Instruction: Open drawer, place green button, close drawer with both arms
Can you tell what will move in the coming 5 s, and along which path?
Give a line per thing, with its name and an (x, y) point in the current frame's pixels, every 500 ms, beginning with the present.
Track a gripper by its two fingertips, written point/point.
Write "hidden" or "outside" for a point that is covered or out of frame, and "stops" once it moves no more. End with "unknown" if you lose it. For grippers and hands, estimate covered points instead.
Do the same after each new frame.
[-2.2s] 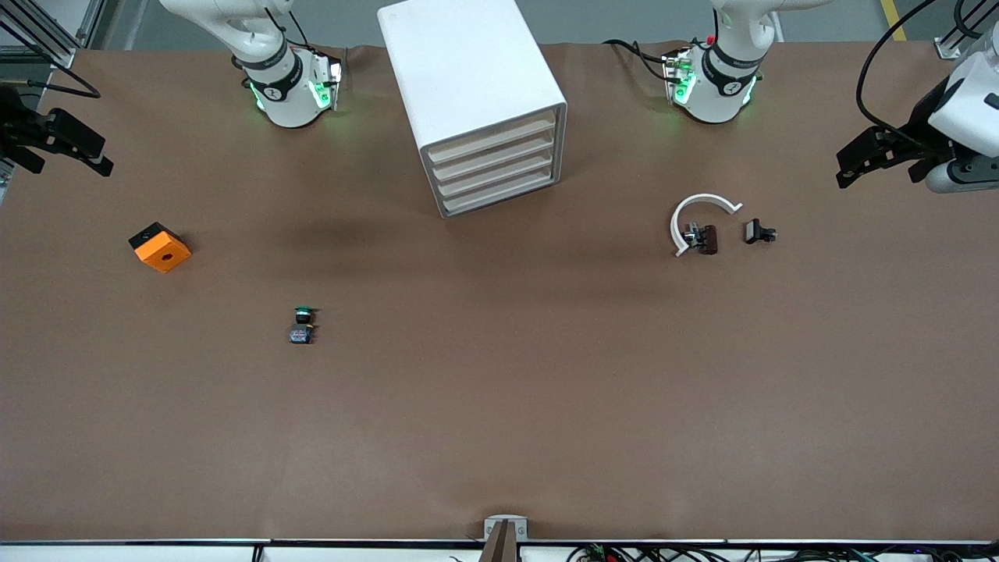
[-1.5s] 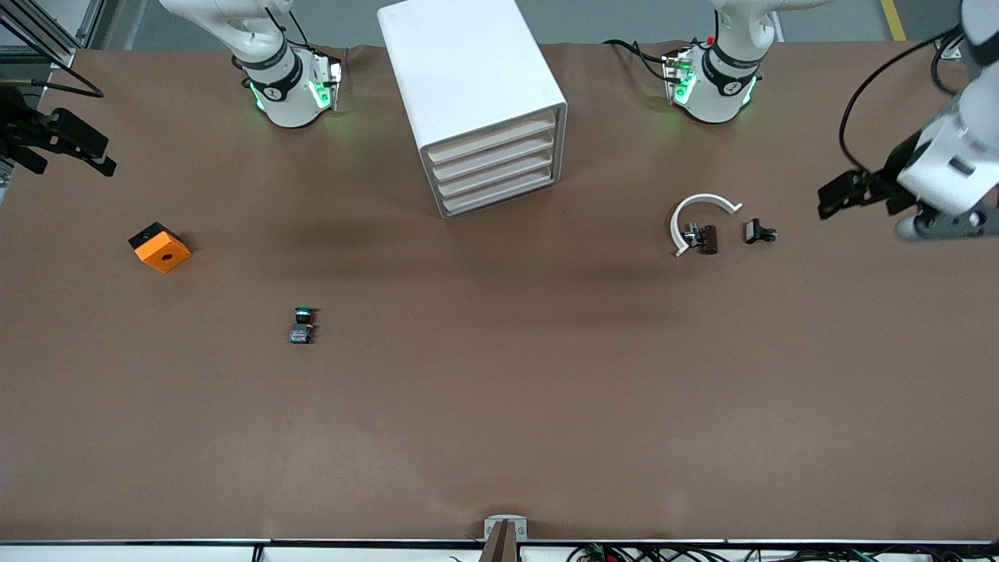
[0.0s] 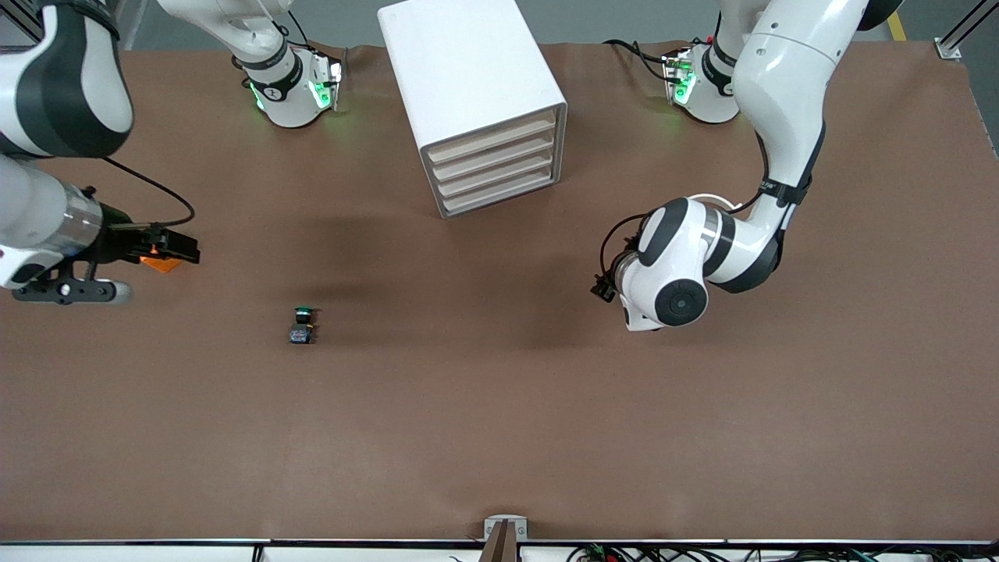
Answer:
green button: (303, 325) (303, 325) (303, 325) (303, 325) (303, 325) (303, 325) (308, 319) (320, 307) (390, 265) (460, 223) (516, 196)
white drawer: (489, 147) (489, 147) (489, 147) (489, 147) (489, 147) (489, 147) (489, 150) (490, 156) (498, 177) (506, 199) (512, 215)
robot's left gripper: (598, 274)/(624, 240) (561, 262)/(572, 222) (526, 250)/(531, 212) (510, 228)/(507, 195) (498, 203)/(492, 180) (496, 184)/(493, 168) (495, 177)/(494, 173) (501, 198)/(500, 194) (512, 233)/(511, 229) (526, 267)/(524, 261) (535, 297)/(529, 263)
robot's right gripper: (142, 257)/(196, 258) (220, 293)/(270, 297) (249, 312)/(294, 316) (268, 331)/(309, 334) (275, 331)/(315, 333) (281, 332)/(318, 334) (297, 333)/(314, 335) (309, 314)/(327, 320) (393, 261)/(410, 272) (460, 215)/(474, 227) (506, 196)/(519, 209)

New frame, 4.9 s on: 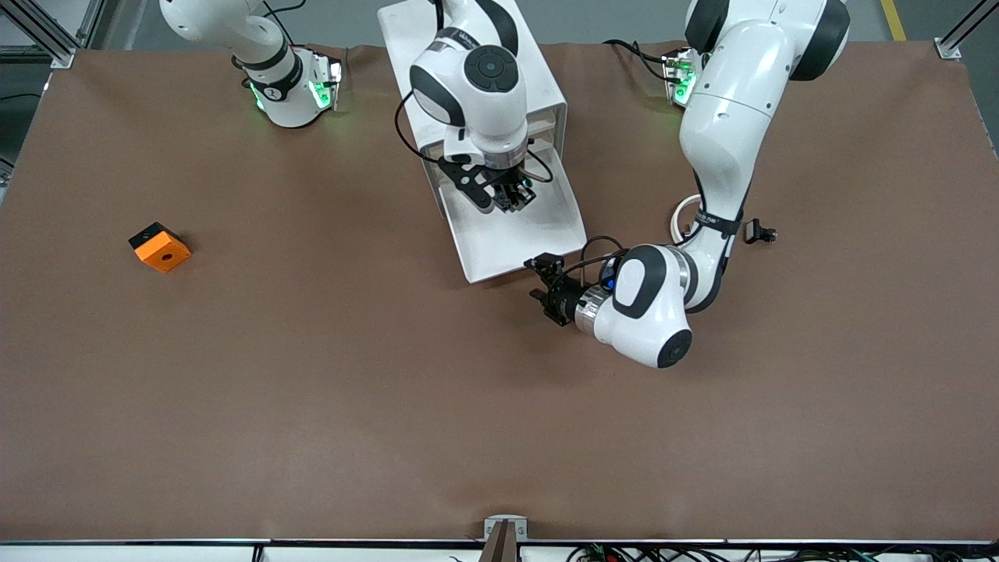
green button: (512, 192) (522, 206) (524, 214) (524, 215) (524, 215) (524, 215) (524, 215) (511, 178) hidden hidden hidden
white drawer: (512, 215) (512, 215) (512, 215) (512, 215) (512, 215) (512, 215) (512, 215) (499, 176) (490, 150) stops
robot's left gripper: (531, 288)/(526, 262) (547, 317)/(546, 274) (594, 337)/(599, 293) (610, 341)/(631, 301) (586, 336)/(622, 311) (552, 320)/(589, 302) (534, 277)/(572, 263) (516, 227)/(553, 212) (500, 192)/(536, 177) (497, 187)/(532, 171) (492, 204)/(527, 185)
robot's right gripper: (500, 194)/(513, 207) (511, 206)/(523, 218) (509, 206)/(534, 230) (486, 224)/(519, 251) (401, 266)/(442, 289) (278, 293)/(327, 305) (167, 291)/(223, 296) (140, 279)/(202, 285) (123, 263)/(185, 270) (111, 262)/(172, 270) (93, 239)/(157, 246)

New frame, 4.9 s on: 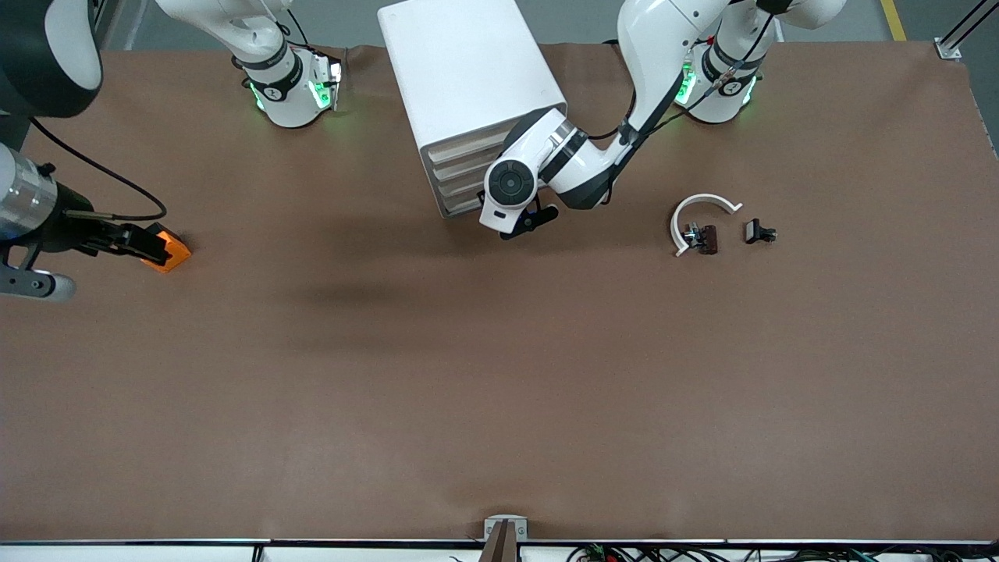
robot's left gripper: (491, 192)/(527, 175) (539, 268)/(577, 246) (628, 307)/(672, 283) (775, 314)/(830, 293) (848, 303)/(907, 283) (882, 268)/(946, 249) (875, 238)/(946, 229) (846, 207)/(918, 201) (837, 174)/(908, 169) (820, 170)/(889, 168) (825, 170)/(894, 168)
robot's right gripper: (99, 249)/(162, 258) (69, 197)/(135, 203) (58, 179)/(123, 185) (64, 169)/(128, 174) (70, 167)/(132, 172) (64, 167)/(126, 172) (59, 167)/(122, 171) (54, 169)/(119, 173) stops

